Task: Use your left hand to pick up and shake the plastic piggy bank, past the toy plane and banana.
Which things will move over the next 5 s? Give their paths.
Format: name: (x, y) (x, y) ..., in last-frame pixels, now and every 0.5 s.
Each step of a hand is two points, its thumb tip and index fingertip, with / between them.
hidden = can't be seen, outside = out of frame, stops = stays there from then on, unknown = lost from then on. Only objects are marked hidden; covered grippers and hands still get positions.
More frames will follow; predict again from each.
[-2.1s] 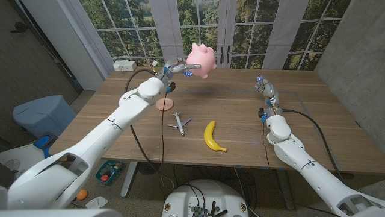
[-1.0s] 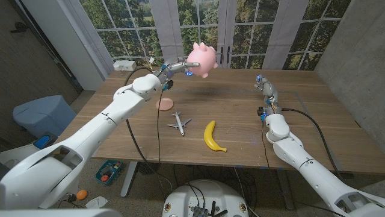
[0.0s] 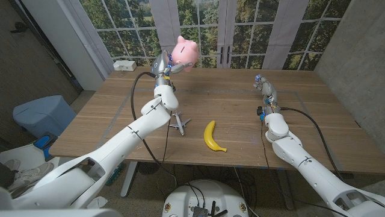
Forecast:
pink piggy bank: (185, 54) (185, 56) (191, 59) (202, 60) (205, 57) (202, 60) (197, 60) (189, 58) (183, 56) (185, 57) (192, 59)
left robot hand: (192, 64)/(179, 51) (192, 65)/(179, 53) (195, 66)/(185, 55) (201, 66)/(194, 56) (200, 62)/(196, 55) (199, 65)/(195, 56) (197, 66)/(190, 56) (194, 66)/(183, 54) (191, 65)/(177, 52) (191, 65)/(179, 53) (195, 67)/(185, 55)

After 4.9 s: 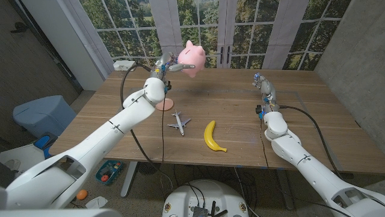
pink piggy bank: (191, 58) (196, 61) (198, 66) (198, 73) (198, 80) (198, 86) (199, 91) (199, 94) (197, 95) (195, 94) (193, 93)
left robot hand: (195, 67)/(184, 54) (197, 68)/(188, 56) (197, 72)/(191, 61) (197, 79)/(192, 67) (197, 85)/(192, 73) (197, 90)/(193, 78) (197, 94)/(194, 82) (198, 97)/(195, 85) (197, 97)/(194, 86) (196, 96)/(192, 85) (195, 95)/(191, 83)

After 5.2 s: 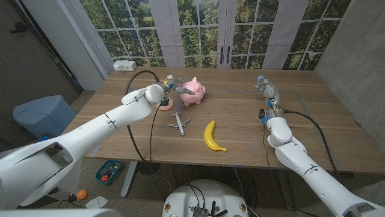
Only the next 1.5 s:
left robot hand: (195, 94)/(190, 83) (191, 84)/(187, 75) (187, 74)/(185, 67) (183, 64)/(182, 58)

